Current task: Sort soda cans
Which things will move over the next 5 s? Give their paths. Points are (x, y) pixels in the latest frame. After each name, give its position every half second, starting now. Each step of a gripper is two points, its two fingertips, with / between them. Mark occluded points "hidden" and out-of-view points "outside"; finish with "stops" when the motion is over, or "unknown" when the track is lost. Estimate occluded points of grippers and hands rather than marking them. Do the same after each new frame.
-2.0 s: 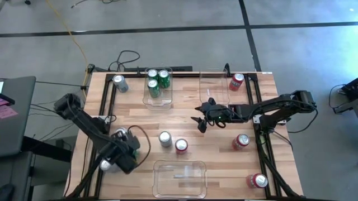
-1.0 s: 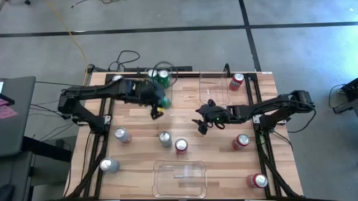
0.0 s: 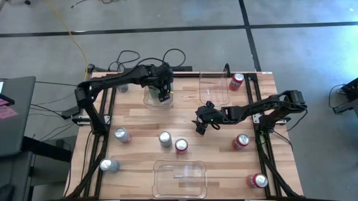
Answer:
robot's left gripper: (163, 81)/(166, 91) (163, 82)/(167, 91) (164, 84)/(168, 94) (164, 81)/(168, 91) (164, 79)/(169, 90) (164, 79)/(168, 90) (163, 76)/(168, 86) (166, 67)/(171, 79) (159, 68)/(166, 81) (145, 83)/(152, 95) (141, 94)/(148, 105)
robot's right gripper: (191, 122)/(195, 113) (191, 121)/(195, 113) (191, 121)/(195, 113) (191, 121)/(195, 113) (192, 122)/(196, 113) (192, 122)/(196, 113) (192, 122)/(196, 113) (192, 122)/(196, 113) (203, 116)/(208, 107) (214, 114)/(218, 106) (214, 115)/(219, 107)

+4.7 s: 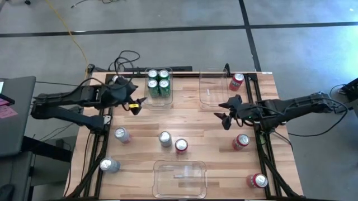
robot's left gripper: (139, 87)/(147, 98) (146, 100)/(152, 111) (155, 108)/(160, 121) (153, 102)/(160, 114) (156, 99)/(163, 111) (155, 99)/(162, 111) stops
robot's right gripper: (214, 114)/(219, 105) (214, 118)/(219, 110) (214, 119)/(218, 111) (217, 102)/(224, 96) (229, 81)/(238, 80) (233, 74)/(243, 72) (232, 77)/(241, 75) (232, 77)/(241, 75) (223, 76)/(231, 72) (235, 74)/(244, 70) (233, 75)/(242, 74)

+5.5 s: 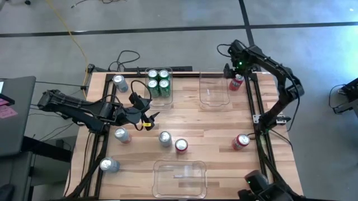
red soda can: (237, 82) (232, 85) (228, 89) stops
clear plastic container: (214, 89) (211, 89) (209, 89) stops
robot's right gripper: (233, 79)/(243, 76) (230, 83)/(239, 80) (223, 88)/(231, 84) (223, 86)/(232, 82) (225, 84)/(234, 79) (225, 81)/(233, 77) (227, 83)/(236, 80) (225, 85)/(236, 83) (222, 84)/(233, 81) (221, 86)/(233, 83) (220, 86)/(231, 83)

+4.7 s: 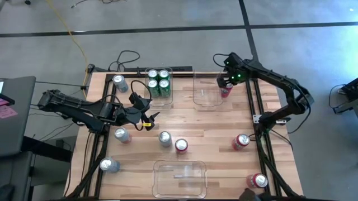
red soda can: (227, 89) (226, 90) (226, 90) (225, 91) (225, 91) (227, 89) (222, 78) (215, 71) (209, 75) (203, 80) (201, 82)
robot's right gripper: (220, 86)/(232, 83) (220, 86)/(230, 83) (221, 86)/(230, 84) (218, 88)/(229, 85) (219, 90)/(230, 87) (222, 90)/(230, 88) (221, 75)/(230, 71) (205, 76)/(213, 71) (198, 80)/(205, 75) (196, 80)/(204, 73) (195, 79)/(205, 72)

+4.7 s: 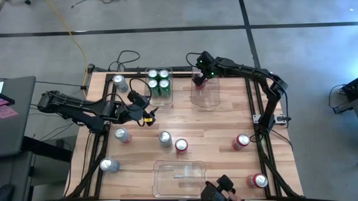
red soda can: (241, 142) (241, 142) (241, 142) (241, 142) (241, 142) (241, 142) (241, 142) (240, 142) (234, 139) (229, 137) (222, 110)
robot's right gripper: (195, 80)/(205, 73) (197, 75)/(207, 68) (217, 82)/(228, 75) (226, 98)/(238, 90) (233, 117)/(244, 107) (239, 136)/(249, 126) (241, 143)/(252, 132) (237, 147)/(247, 136) (236, 144)/(243, 137) (228, 137)/(235, 130) (222, 112)/(229, 105)

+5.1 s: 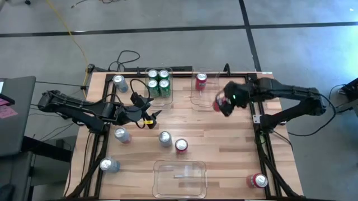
red soda can: (220, 104) (216, 88) (212, 83) (211, 81) (210, 80) hidden hidden hidden (210, 81) stops
robot's right gripper: (221, 106)/(229, 99) (215, 89)/(222, 83) (211, 86)/(218, 80) (210, 80)/(217, 73) (208, 80)/(216, 72) (207, 79)/(217, 71) (203, 94)/(207, 86) (200, 87)/(202, 84) (203, 85)/(205, 82) (198, 88)/(199, 85) (197, 86)/(199, 84)

